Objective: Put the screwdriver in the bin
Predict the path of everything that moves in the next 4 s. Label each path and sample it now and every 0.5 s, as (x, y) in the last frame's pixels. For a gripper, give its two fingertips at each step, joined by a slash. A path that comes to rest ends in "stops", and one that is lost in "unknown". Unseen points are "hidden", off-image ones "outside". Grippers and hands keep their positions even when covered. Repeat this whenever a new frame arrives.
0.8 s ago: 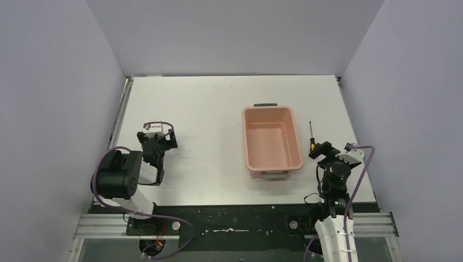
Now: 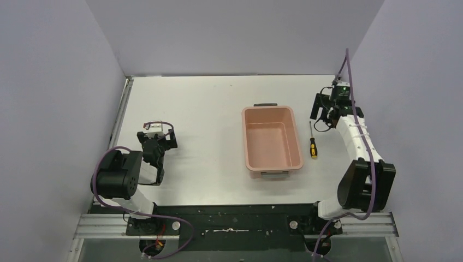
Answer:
yellow and black screwdriver: (313, 142) (313, 142) (319, 130) (274, 110) (266, 145) (265, 149) stops
right gripper: (313, 118)/(334, 123) (309, 144)/(318, 145) (317, 133)/(323, 135) (271, 113)/(278, 113) (264, 148)/(271, 148) (260, 149)/(275, 149) (259, 142)/(283, 143) (273, 127)/(304, 131) (297, 143)/(332, 151)

